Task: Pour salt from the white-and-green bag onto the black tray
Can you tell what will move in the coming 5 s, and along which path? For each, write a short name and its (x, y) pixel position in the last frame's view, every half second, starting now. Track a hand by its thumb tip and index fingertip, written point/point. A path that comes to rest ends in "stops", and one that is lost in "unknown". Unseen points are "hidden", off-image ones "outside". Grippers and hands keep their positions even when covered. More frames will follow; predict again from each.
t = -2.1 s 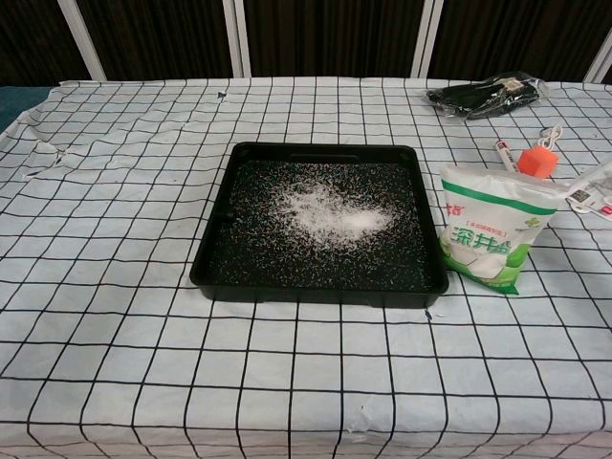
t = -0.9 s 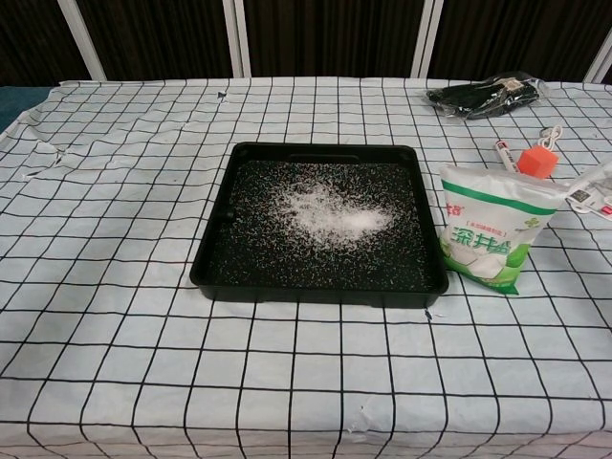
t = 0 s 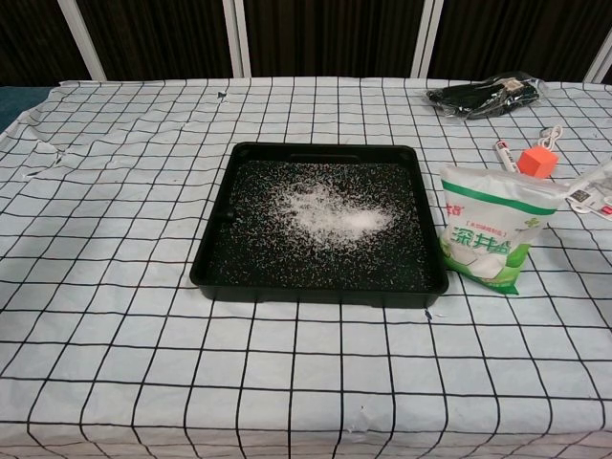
white-and-green salt bag: (493, 229) (493, 229) (493, 229) (493, 228) (494, 224) (508, 204) (535, 160) (525, 138) (481, 132) (458, 127) (438, 122)
five-fingered robot hand: outside (516, 259)/(509, 182) (481, 262)/(485, 197) (463, 262)/(474, 210) (459, 251)/(475, 213) (473, 228)/(490, 195) (506, 193)/(520, 157) (511, 179)/(511, 140) (479, 172)/(465, 134) (463, 165)/(441, 128) (448, 156)/(418, 120)

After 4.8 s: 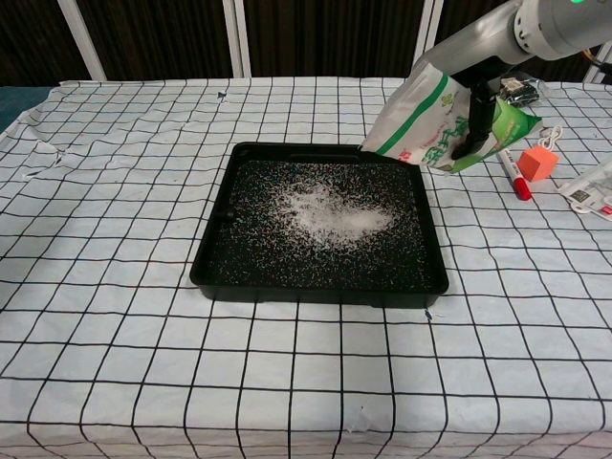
white-and-green salt bag: (444, 121) (427, 123) (413, 127) (415, 128) (421, 121) (420, 128) (395, 138) (429, 117) (492, 139) (498, 165) (481, 188)
five-fingered robot hand: (452, 157)/(426, 121) (439, 153)/(404, 117) (423, 149)/(384, 117) (423, 148)/(385, 117) (430, 139)/(391, 114) (427, 144)/(389, 118) (398, 168)/(381, 129) (416, 151)/(422, 114) (470, 168)/(484, 134) (472, 187)/(487, 154) (456, 206)/(471, 172)

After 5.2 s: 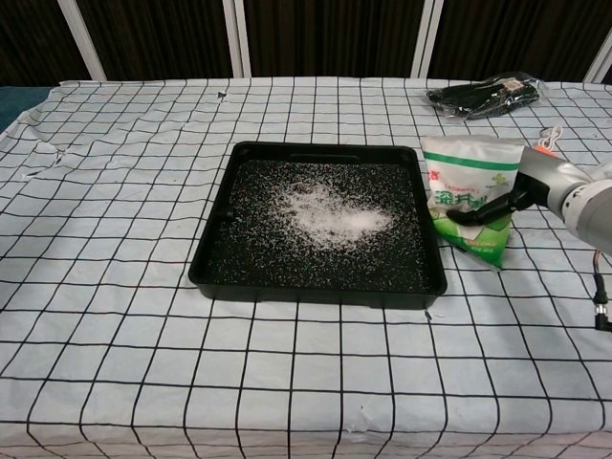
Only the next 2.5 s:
white-and-green salt bag: (471, 197) (470, 207) (456, 215) stops
five-fingered robot hand: (447, 214)/(463, 180) (447, 225)/(459, 178) (453, 238)/(453, 177) (502, 229)/(486, 168) outside outside

